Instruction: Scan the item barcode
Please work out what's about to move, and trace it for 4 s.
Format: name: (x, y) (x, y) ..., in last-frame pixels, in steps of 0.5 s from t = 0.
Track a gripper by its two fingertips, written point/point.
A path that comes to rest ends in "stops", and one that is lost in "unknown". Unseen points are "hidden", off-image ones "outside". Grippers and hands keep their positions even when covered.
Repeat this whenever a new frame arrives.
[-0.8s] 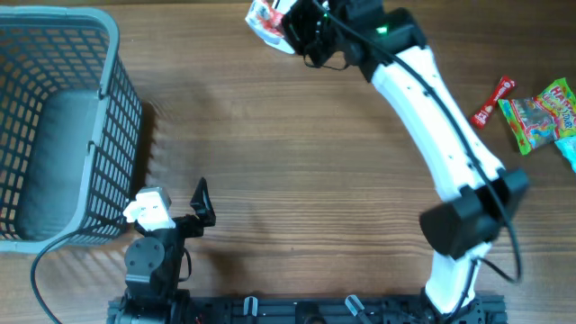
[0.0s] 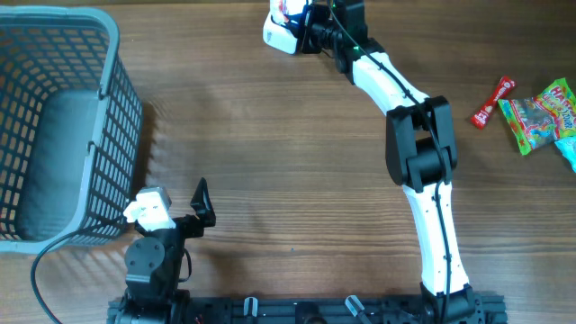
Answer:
small pink and white box: (285, 8) (433, 66) (510, 186) (508, 194) stops
robot's left gripper: (157, 187)/(201, 181) (157, 187)/(201, 181) (157, 187)/(201, 181) (157, 187)/(201, 181) (157, 187)/(201, 181) (157, 187)/(201, 181) (157, 187)/(201, 181) (143, 175)/(190, 170) (144, 174)/(192, 170)
robot's right gripper: (284, 18)/(283, 19) (441, 76)/(441, 77) (546, 139)/(555, 177) outside (522, 216)/outside (443, 155)/(489, 160) (439, 159)/(481, 169) stops

